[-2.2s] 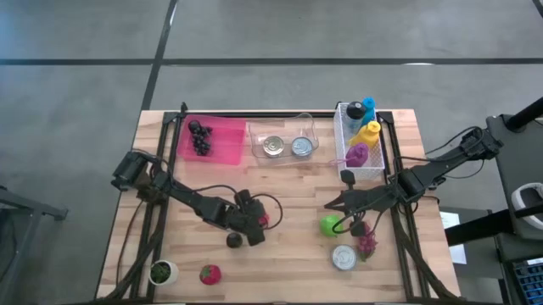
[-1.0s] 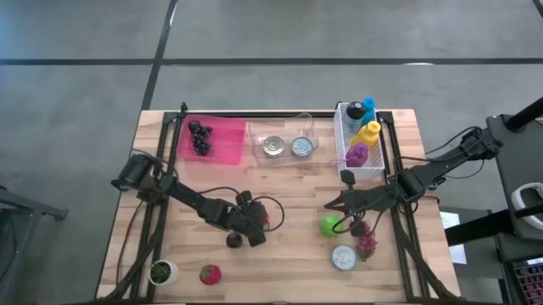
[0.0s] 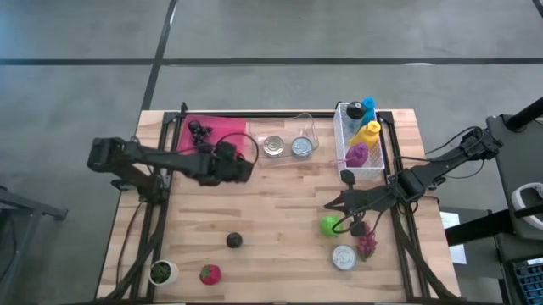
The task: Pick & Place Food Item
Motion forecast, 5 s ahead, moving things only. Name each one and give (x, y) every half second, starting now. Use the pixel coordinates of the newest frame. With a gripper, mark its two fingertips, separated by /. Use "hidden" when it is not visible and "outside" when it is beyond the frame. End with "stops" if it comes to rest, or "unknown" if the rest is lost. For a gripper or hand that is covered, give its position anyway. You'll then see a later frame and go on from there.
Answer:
robot's left gripper: (229, 151)/(239, 155) (224, 144)/(235, 147) (224, 144)/(235, 147) (222, 145)/(236, 149) (234, 168)/(244, 175) (241, 211)/(246, 224) (237, 222)/(247, 242) (229, 227)/(239, 248) (230, 227)/(239, 247) (230, 228)/(238, 246) (228, 221)/(235, 231)

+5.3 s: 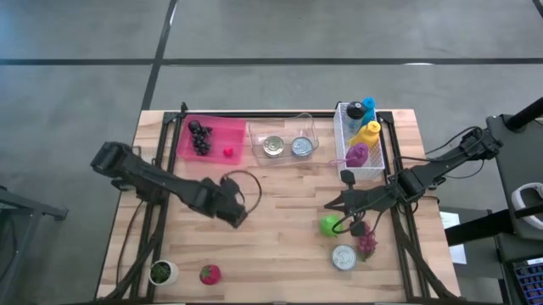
small red fruit: (228, 152) hidden hidden hidden hidden (210, 154) stops
robot's left gripper: (226, 195)/(235, 204) (220, 151)/(232, 156) (222, 135)/(235, 139) (222, 134)/(240, 140) (221, 145)/(240, 153) (226, 179)/(240, 195) (213, 227)/(222, 247) (212, 249)/(218, 271) (207, 254)/(213, 277) (206, 259)/(210, 282) (208, 259)/(212, 280)

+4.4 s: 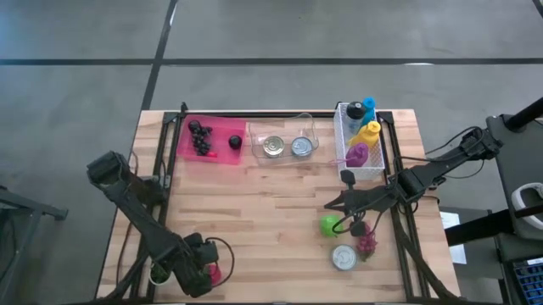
red tomato with green top: (210, 274) (210, 270) (210, 267) (210, 263) (216, 256) (229, 244) (231, 217) (226, 178) (221, 140) (218, 121) (219, 123)
robot's left gripper: (207, 257)/(211, 280) (208, 259)/(212, 281) (211, 255)/(216, 276) (211, 256)/(216, 275) (214, 256)/(218, 269) (229, 246)/(233, 259) (242, 200)/(249, 213) (228, 150)/(239, 157) (212, 125)/(224, 126) (214, 118)/(226, 117) (214, 121)/(226, 120)

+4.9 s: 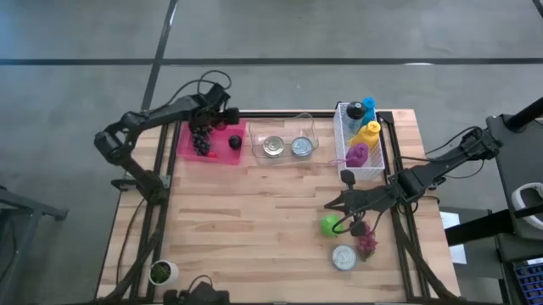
green apple: (331, 225) (331, 225) (331, 225) (331, 225) (331, 225) (331, 225) (331, 225) (331, 225) (331, 225) (330, 225) (316, 224)
robot's left gripper: (214, 121)/(227, 121) (214, 121)/(226, 121) (215, 123)/(228, 122) (214, 127)/(227, 127) (213, 129)/(228, 129) (212, 127)/(229, 127) (223, 120)/(238, 126) (245, 148)/(258, 164) (246, 158)/(258, 176) stops
robot's right gripper: (325, 207)/(325, 207) (325, 207)/(325, 207) (324, 186)/(324, 186) (324, 186)/(324, 186) (324, 186)/(324, 186) (324, 186)/(324, 186) (324, 186)/(324, 186) (327, 206)/(327, 206) (343, 221)/(343, 221) (345, 227)/(345, 227) (330, 229)/(330, 229)

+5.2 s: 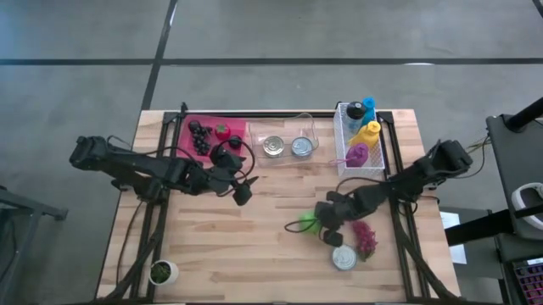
green apple: (311, 223) (294, 229) (277, 236) (260, 242) (259, 245) (260, 244) (259, 247) (255, 252) (252, 255) (251, 255) (250, 251)
robot's left gripper: (246, 158)/(258, 176) (246, 159)/(258, 176) (246, 158)/(258, 177) (246, 158)/(258, 177) (246, 158)/(258, 177) (255, 180)/(257, 202) (270, 217)/(265, 241) (271, 232)/(265, 252) (258, 246)/(256, 253) (250, 255)/(250, 256) (249, 250)/(249, 250)
robot's right gripper: (321, 225)/(321, 225) (301, 221)/(301, 221) (286, 222)/(286, 222) (287, 225)/(287, 225) (299, 237)/(299, 237) (312, 222)/(312, 222) stops

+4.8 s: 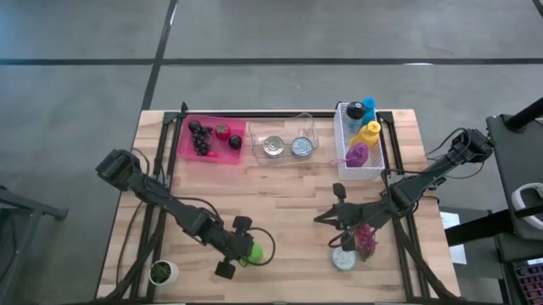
robot's left gripper: (249, 253)/(249, 253) (247, 242)/(247, 242) (243, 236)/(243, 237) (244, 236)/(244, 236) (246, 237)/(246, 237) (250, 242)/(250, 243) (252, 248)/(251, 248) (252, 260)/(252, 261) (248, 267)/(248, 267) (245, 265)/(242, 272) (248, 263)/(245, 271)

